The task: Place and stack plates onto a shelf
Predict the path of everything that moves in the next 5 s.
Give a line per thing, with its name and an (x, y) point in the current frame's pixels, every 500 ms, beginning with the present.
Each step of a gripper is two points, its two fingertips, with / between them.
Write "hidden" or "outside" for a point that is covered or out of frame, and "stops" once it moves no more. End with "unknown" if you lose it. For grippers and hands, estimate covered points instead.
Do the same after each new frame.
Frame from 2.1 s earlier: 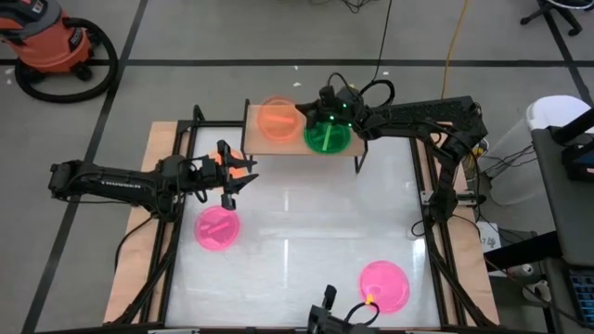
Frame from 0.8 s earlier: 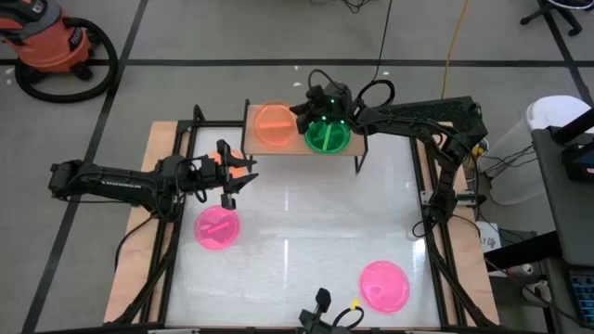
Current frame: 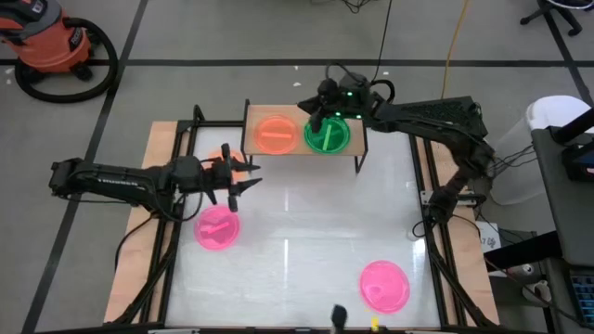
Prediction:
pink plate: (217, 227) (217, 227) (217, 227) (217, 227) (218, 228) (223, 228) (245, 215) (263, 158) (273, 137) (277, 132) (276, 133)
robot's left gripper: (261, 168)/(263, 179) (267, 199)/(267, 210) (242, 222)/(242, 232) (232, 240)/(233, 250) (226, 239)/(228, 248) (228, 245)/(228, 246) (242, 248)/(242, 248) (260, 179)/(260, 179) (275, 150)/(275, 150) (272, 145)/(272, 151) (243, 131)/(246, 139)
robot's right gripper: (299, 105)/(300, 103) (327, 125)/(328, 123) (345, 168)/(345, 166) (343, 170)/(343, 168) (343, 171)/(343, 169) (343, 177)/(343, 175) (342, 176)/(342, 175) (342, 173)/(342, 171) (342, 174)/(342, 172) (341, 175)/(342, 173) (341, 183)/(341, 181)

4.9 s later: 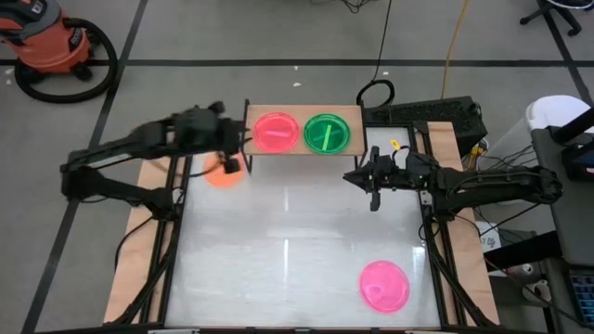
pink plate: (384, 287) (384, 287) (384, 287) (384, 285) (385, 283) (385, 280) (364, 250) (326, 194) (304, 163) (289, 140) (278, 130)
robot's left gripper: (251, 130)/(253, 138) (246, 154)/(248, 163) (253, 180)/(253, 189) stops
robot's right gripper: (344, 176)/(344, 174) (339, 198)/(339, 196) (361, 248)/(360, 247) (369, 262)/(367, 255) (373, 265)/(371, 257) (378, 261)/(376, 255) (372, 254)/(372, 254) (332, 181)/(332, 181) (328, 111)/(328, 111) (294, 104)/(294, 104) (292, 106)/(295, 103)

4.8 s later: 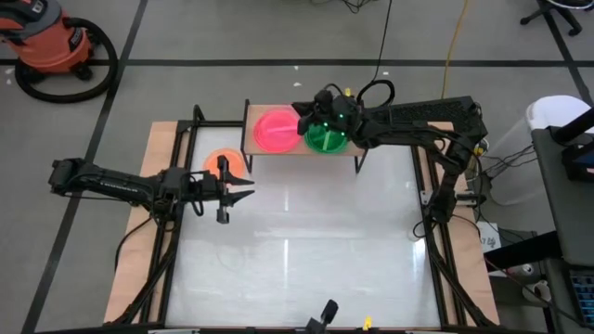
orange plate: (224, 168) (224, 168) (224, 168) (224, 168) (223, 164) (223, 150) (244, 121) (263, 130) (275, 135) stops
robot's left gripper: (255, 183)/(255, 191) (244, 168)/(247, 174) (238, 175)/(241, 180) (234, 178)/(237, 183) (233, 177)/(234, 178) (227, 162)/(227, 162) (259, 143)/(259, 143) (275, 152)/(275, 155) (275, 147)/(276, 156) (278, 170)/(277, 179) (273, 153)/(274, 158)
robot's right gripper: (294, 104)/(295, 103) (302, 122)/(303, 115) (335, 138)/(337, 129) (341, 149)/(343, 140) (341, 150)/(343, 142) (341, 151)/(343, 142) (341, 151)/(343, 142) (340, 153)/(342, 145) stops

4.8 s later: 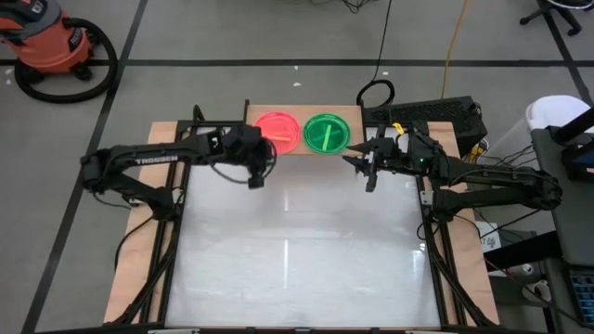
robot's left gripper: (275, 159)/(275, 165) (271, 155)/(272, 160) (245, 163)/(245, 169) (229, 178)/(229, 178) (225, 190)/(225, 190) (231, 197)/(231, 197) stops
robot's right gripper: (344, 155)/(346, 146) (346, 157)/(348, 149) (373, 173)/(373, 172) (377, 181)/(377, 181) (371, 187)/(371, 187) stops

